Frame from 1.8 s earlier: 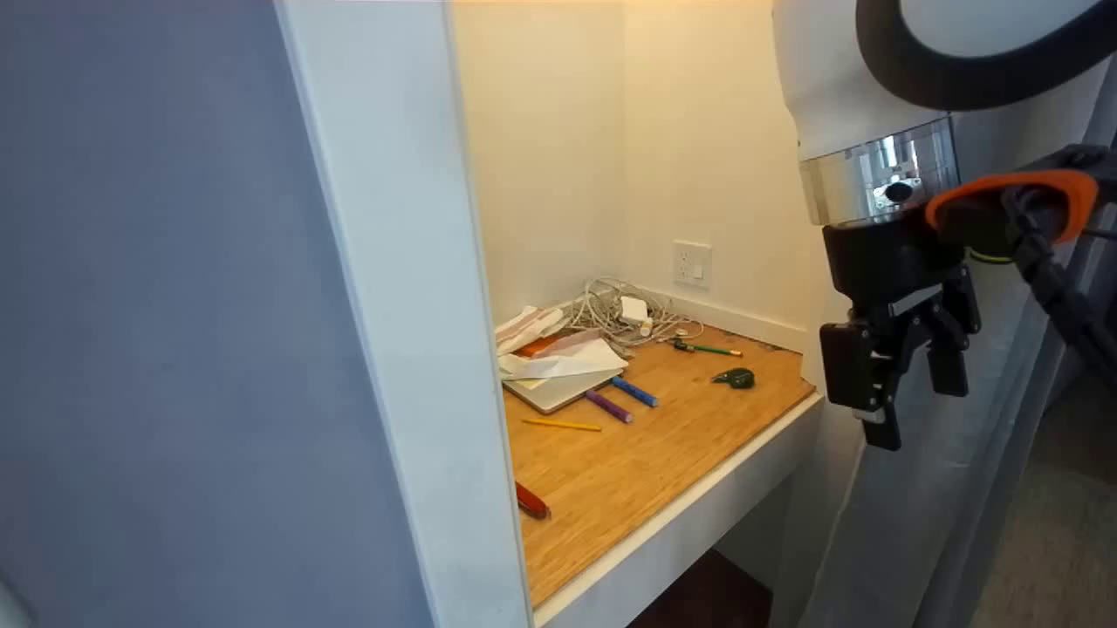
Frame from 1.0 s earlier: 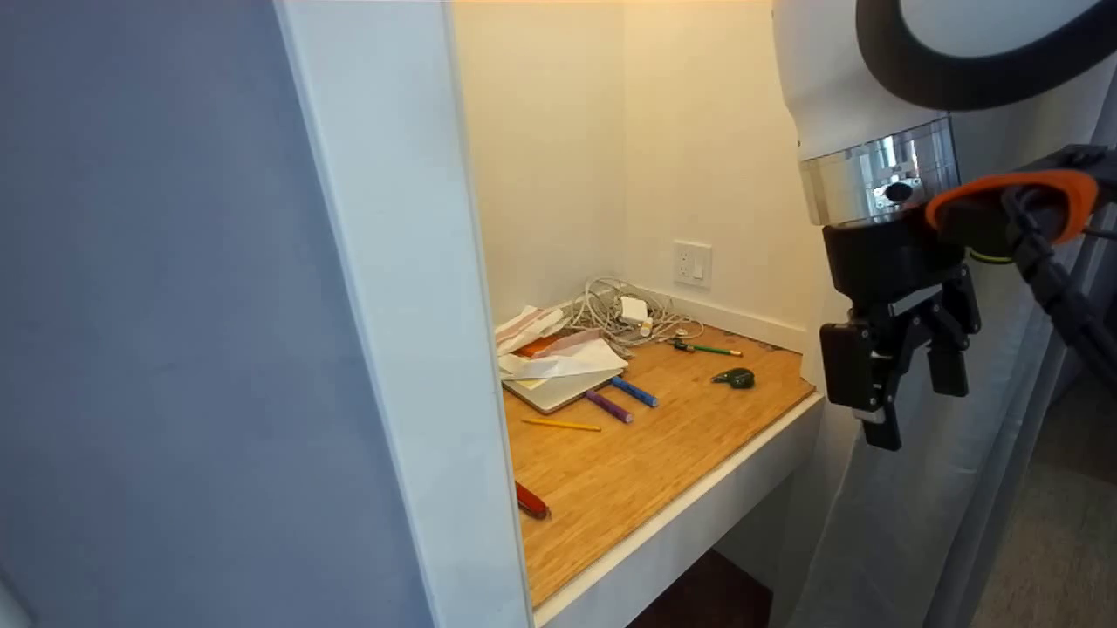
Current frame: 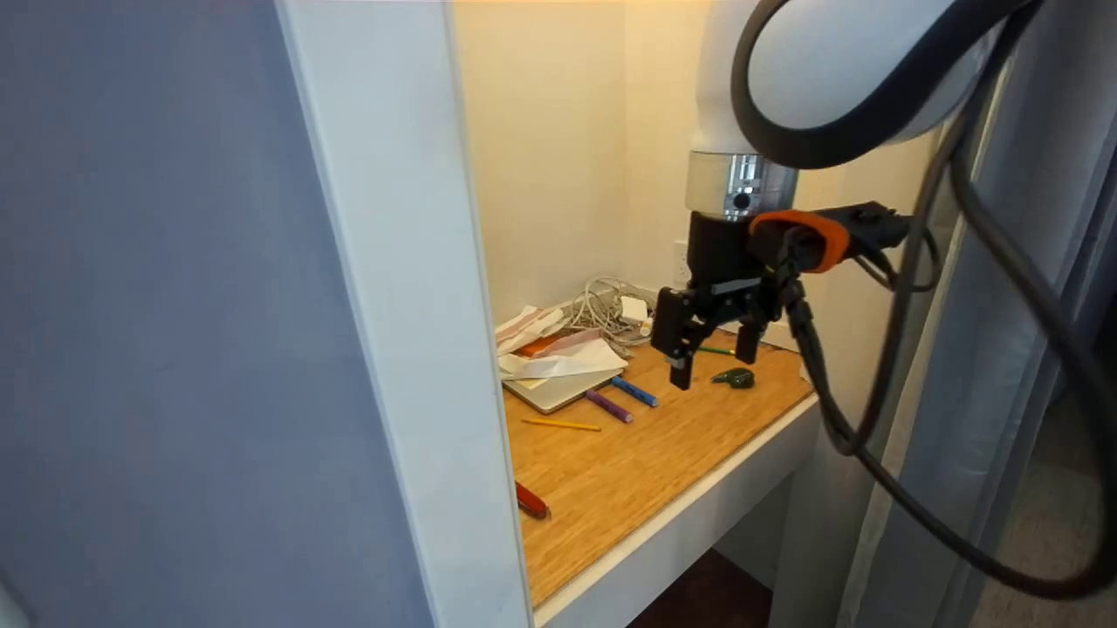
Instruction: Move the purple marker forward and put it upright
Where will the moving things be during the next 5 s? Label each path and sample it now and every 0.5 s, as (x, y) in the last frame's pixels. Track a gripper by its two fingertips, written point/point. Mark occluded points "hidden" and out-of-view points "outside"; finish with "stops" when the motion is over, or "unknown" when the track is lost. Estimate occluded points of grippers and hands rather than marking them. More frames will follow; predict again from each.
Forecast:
purple marker: (607, 406) (607, 406) (607, 406) (607, 406) (607, 406) (607, 406) (608, 407) (610, 407) (613, 408) (622, 415) (645, 437)
gripper: (745, 359)/(685, 383) (663, 335)/(614, 353) (648, 318)/(607, 339) (648, 324)/(609, 346) (632, 366)/(599, 391) (621, 365)/(592, 390) (622, 379)/(597, 403) (619, 397)/(599, 413) (612, 406)/(606, 410) (631, 411)/(625, 415) (655, 435)/(648, 439)

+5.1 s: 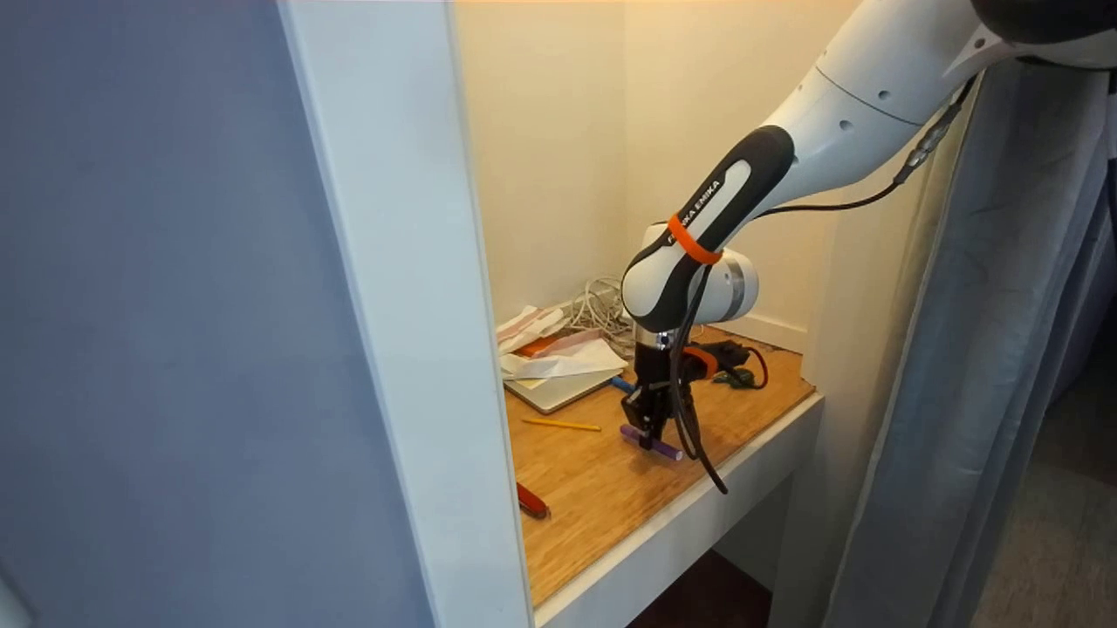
gripper: (655, 443)/(648, 447) (658, 448)/(651, 451) (654, 452)/(646, 455) (659, 442)/(633, 455) (665, 422)/(635, 449) (664, 418)/(635, 448) (660, 418)/(632, 449) (666, 414)/(638, 446) (656, 420)/(629, 453) (655, 427)/(634, 452) (648, 436)/(641, 444)

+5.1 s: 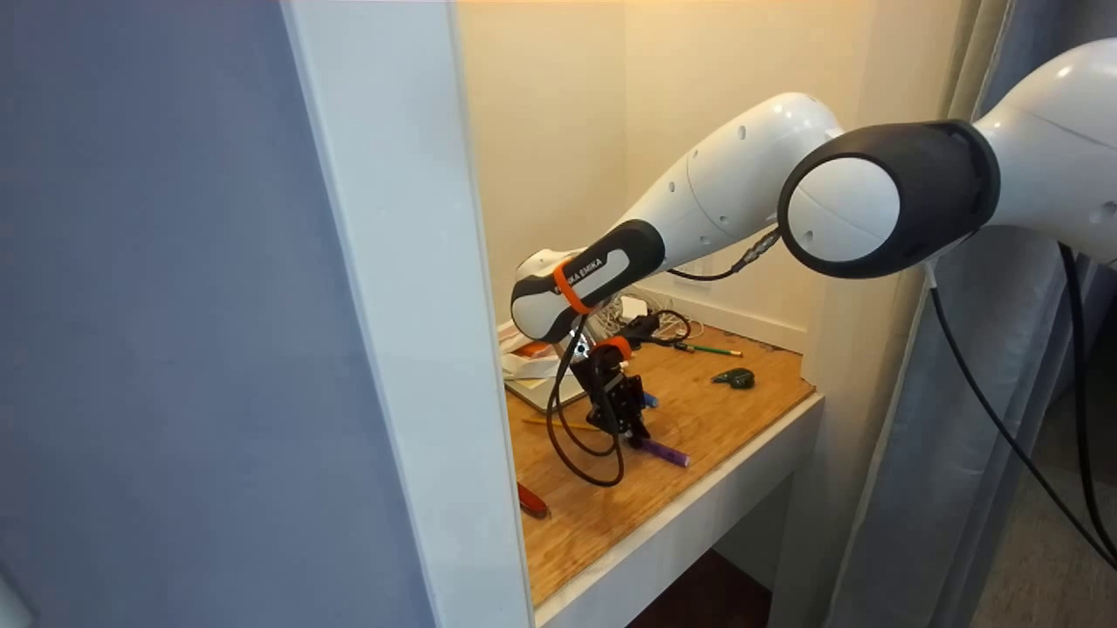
purple marker: (660, 450) (647, 444) (610, 421) (583, 400) (577, 396) (573, 393) (524, 391) (518, 396) stops
gripper: (647, 437)/(642, 444) (637, 431)/(632, 436) (599, 406)/(592, 409) (576, 375)/(569, 378) (572, 375)/(566, 379) (569, 371)/(563, 376) (522, 370)/(516, 374) (517, 377)/(511, 380) (512, 374)/(507, 378) (513, 376)/(508, 380) (512, 389)/(507, 393)

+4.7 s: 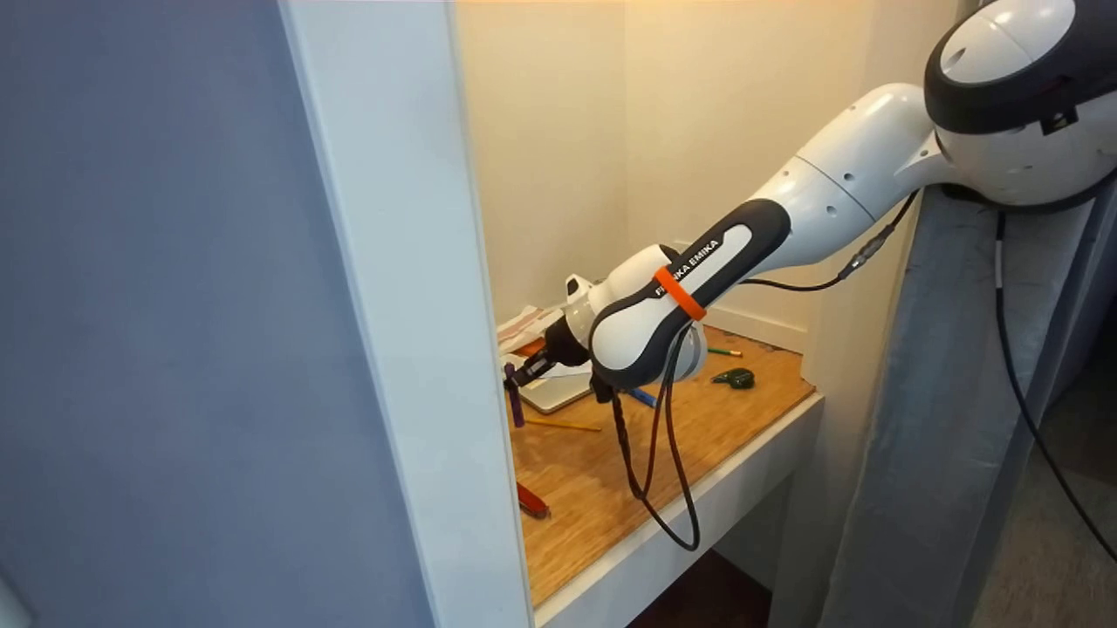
gripper: (514, 382)/(509, 387) (510, 391)/(505, 396) (510, 394)/(505, 398) (505, 395)/(501, 400) (508, 392)/(504, 398) (508, 396)/(505, 402) (513, 391)/(505, 407) (524, 377)/(510, 406) (534, 360)/(518, 384) (566, 320)/(542, 340) (615, 310)/(582, 331)

